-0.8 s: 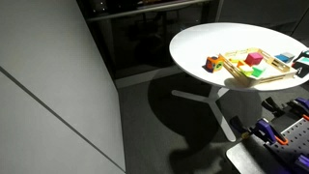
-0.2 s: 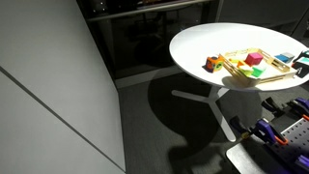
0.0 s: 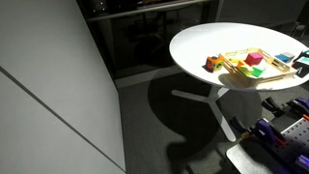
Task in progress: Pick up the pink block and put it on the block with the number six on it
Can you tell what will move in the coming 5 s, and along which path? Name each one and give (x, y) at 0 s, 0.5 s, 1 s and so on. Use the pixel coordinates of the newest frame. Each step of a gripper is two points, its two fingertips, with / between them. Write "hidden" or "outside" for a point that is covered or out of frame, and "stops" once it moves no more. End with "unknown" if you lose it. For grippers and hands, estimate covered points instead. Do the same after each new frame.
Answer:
pink block: (254, 59) (254, 59) (254, 59) (254, 59) (254, 59) (254, 59) (255, 59) (256, 55) (252, 50) (243, 48) (240, 47)
gripper: (307, 36)/(298, 38) (289, 34)/(276, 37) (279, 38)/(266, 42) (273, 45)/(258, 49) (268, 50)/(253, 54) (266, 52)/(250, 56) (262, 55)/(252, 58) (264, 51)/(254, 53) (257, 46)/(248, 48) (248, 43)/(240, 46) (245, 43)/(237, 45)

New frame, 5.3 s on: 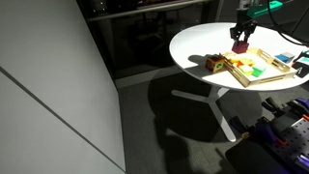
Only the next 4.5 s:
pink block: (240, 47) (240, 48) (237, 48) (231, 50) (224, 51) (219, 54) stops
gripper: (246, 43)/(237, 46) (245, 43)/(237, 46) (243, 44)/(235, 47) (236, 43)/(229, 46) (229, 47)/(222, 50) (223, 49)/(216, 52) (225, 46)/(213, 52) (226, 42)/(213, 47) (233, 43)/(221, 48) (240, 40)/(226, 45)

